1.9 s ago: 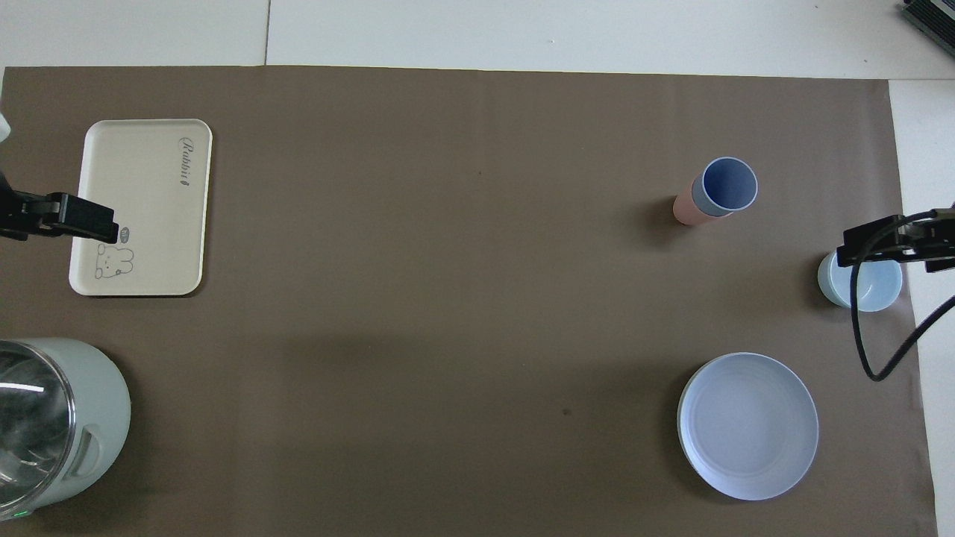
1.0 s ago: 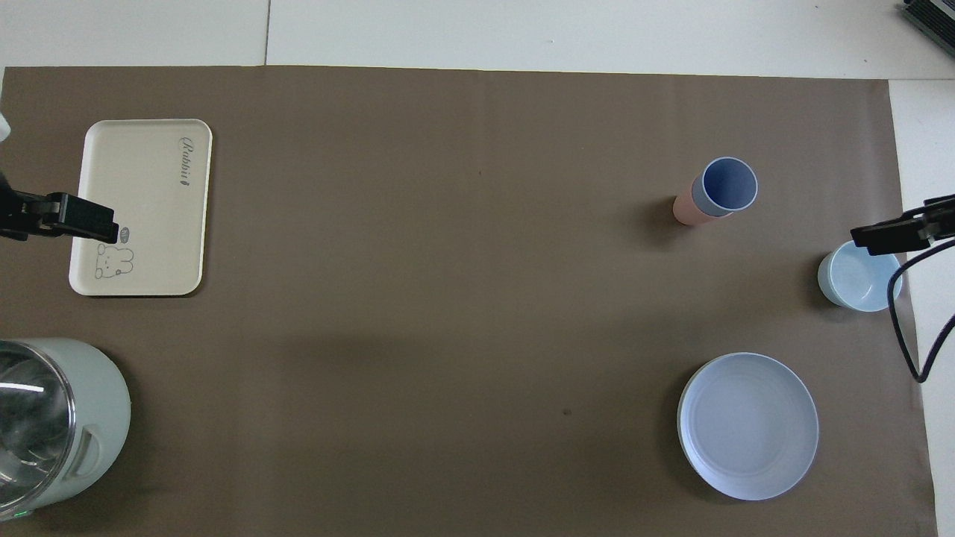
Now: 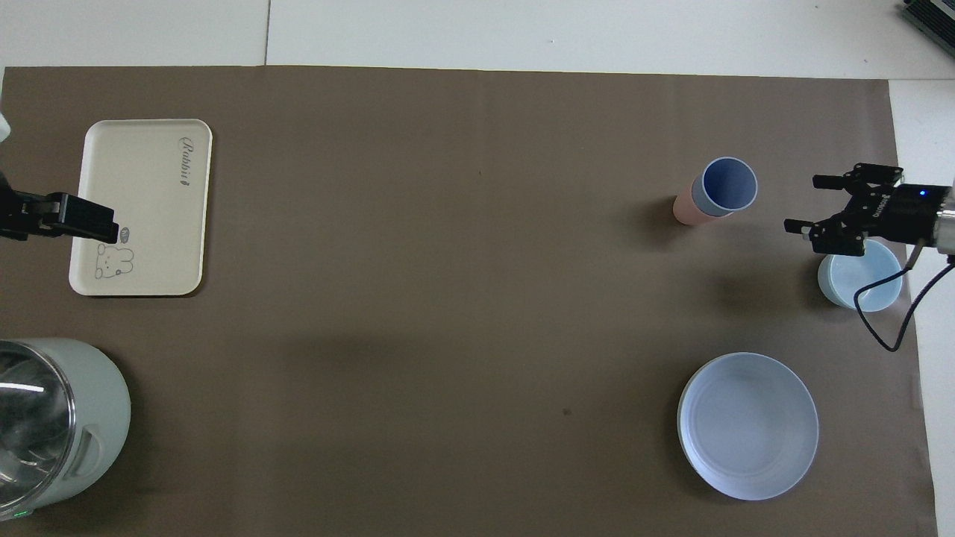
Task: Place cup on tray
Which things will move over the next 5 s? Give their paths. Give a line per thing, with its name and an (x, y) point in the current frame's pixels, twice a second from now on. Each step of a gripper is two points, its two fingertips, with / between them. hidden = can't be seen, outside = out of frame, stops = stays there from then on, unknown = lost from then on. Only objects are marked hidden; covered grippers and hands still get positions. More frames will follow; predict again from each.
blue ribbed cup: (719, 189) (719, 189) (719, 189) (716, 185) (714, 184) (713, 188) (714, 187) (714, 165) (715, 136) (693, 135) (658, 143)
pink cup: (706, 197) (706, 197) (705, 196) (703, 194) (701, 193) (700, 195) (701, 195) (701, 176) (703, 154) (684, 158) (653, 170)
robot's right gripper: (814, 181)/(787, 222) (771, 178)/(748, 219) (748, 178)/(726, 220) (733, 176)/(709, 218) (718, 177)/(694, 218) (709, 176)/(684, 217) (704, 176)/(679, 215) (707, 158)/(682, 191) (702, 135)/(671, 165) (705, 140)/(667, 167) (671, 156)/(626, 176)

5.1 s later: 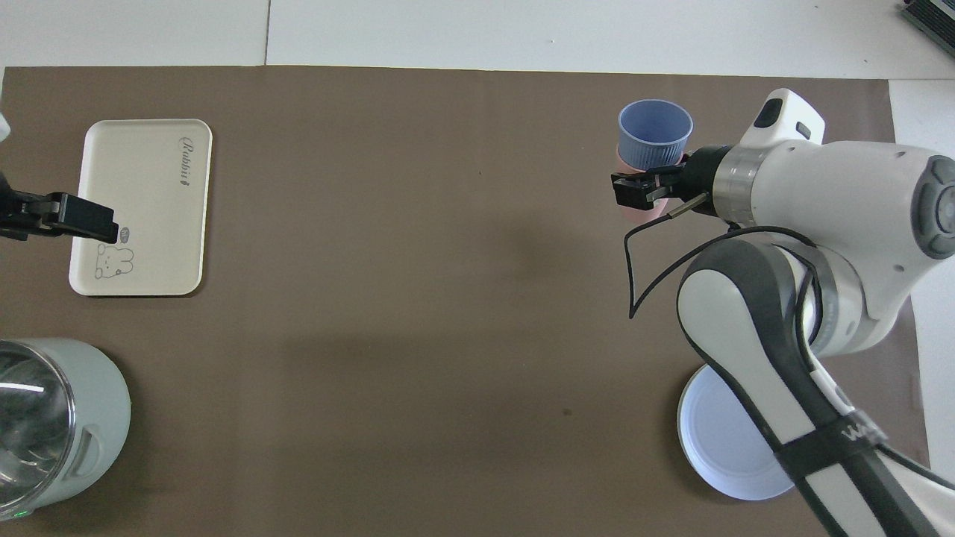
blue ribbed cup: (652, 145) (600, 165) (553, 195) (525, 217) (512, 224) (507, 219) (507, 219) (507, 219) (508, 218) (503, 204) (411, 155)
pink cup: (648, 172) (599, 195) (553, 224) (529, 243) (518, 248) (515, 245) (515, 245) (515, 245) (516, 243) (517, 240) (519, 234)
robot's left gripper: (107, 232)/(22, 230) (107, 232)/(22, 230) (107, 232)/(22, 230) (110, 232)/(24, 229) (138, 223)/(59, 225) (308, 181)/(245, 201) (460, 143)/(419, 174) (495, 168)/(460, 194) (492, 207)/(478, 215) (481, 211)/(479, 212) (378, 137)/(375, 139)
robot's right gripper: (665, 159)/(618, 178) (616, 183)/(565, 196) (578, 210)/(525, 224) (553, 236)/(502, 254) (548, 237)/(497, 257) (548, 232)/(496, 252) stops

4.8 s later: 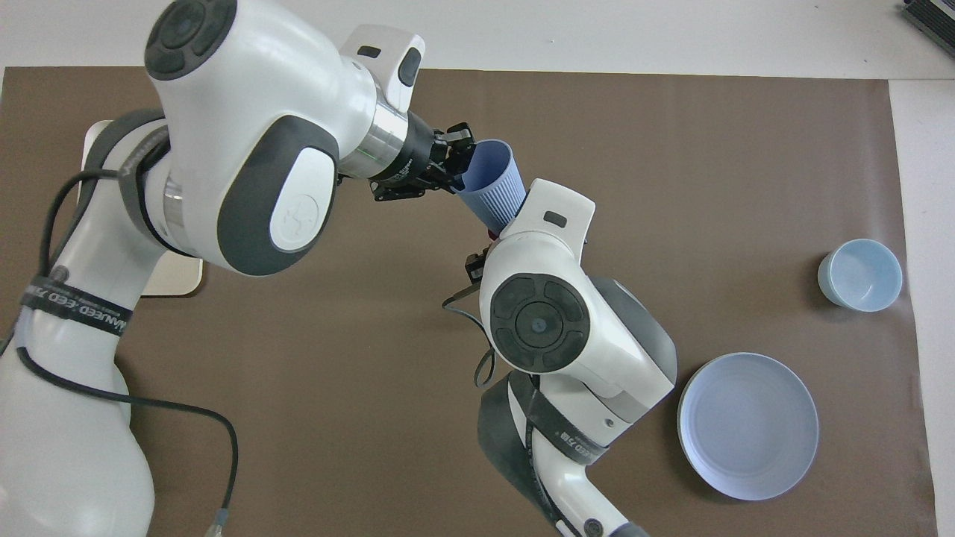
blue ribbed cup: (491, 185) (288, 111) (131, 115) (106, 127) (106, 146) (107, 161) stops
pink cup: (515, 239) (528, 225) (614, 161) (673, 143) (698, 153) (709, 168) (703, 184) (702, 191) stops
robot's left gripper: (453, 177)/(450, 178) (245, 103)/(242, 104) (84, 107)/(81, 108) (61, 124)/(58, 125) (51, 140)/(48, 141) (72, 154)/(69, 155) (94, 141)/(45, 149) (123, 129)/(56, 130) (199, 146)/(127, 147) (167, 190)/(83, 191) (151, 218)/(66, 221)
robot's right gripper: (548, 227)/(497, 246) (557, 215)/(506, 235) (642, 146)/(589, 168) (702, 121)/(661, 148) (723, 137)/(691, 167) (709, 149)/(680, 179) (706, 166)/(679, 197) (713, 167)/(680, 202) (727, 147)/(688, 177) (725, 142)/(680, 173) (748, 135)/(699, 173)

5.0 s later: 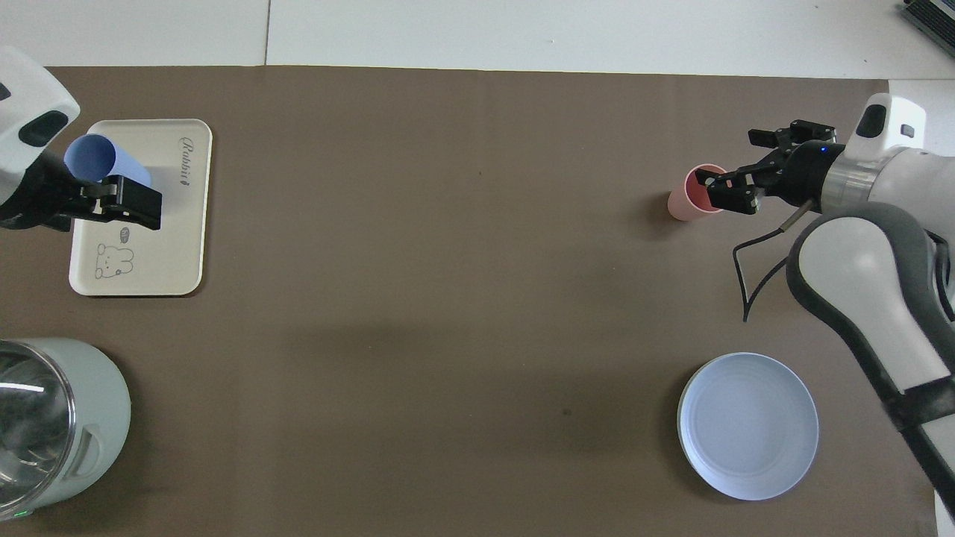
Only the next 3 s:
robot's left gripper: (151, 218)/(65, 221) (143, 230)/(56, 232) (125, 241)/(41, 236) (139, 243)/(56, 238) (137, 244)/(55, 239) (136, 244)/(53, 239) (126, 238)/(43, 234)
robot's right gripper: (749, 136)/(700, 173) (798, 179)/(736, 200) (859, 243)/(785, 234) (896, 265)/(817, 254) (924, 266)/(844, 253) (927, 269)/(845, 257) (918, 268)/(836, 258)

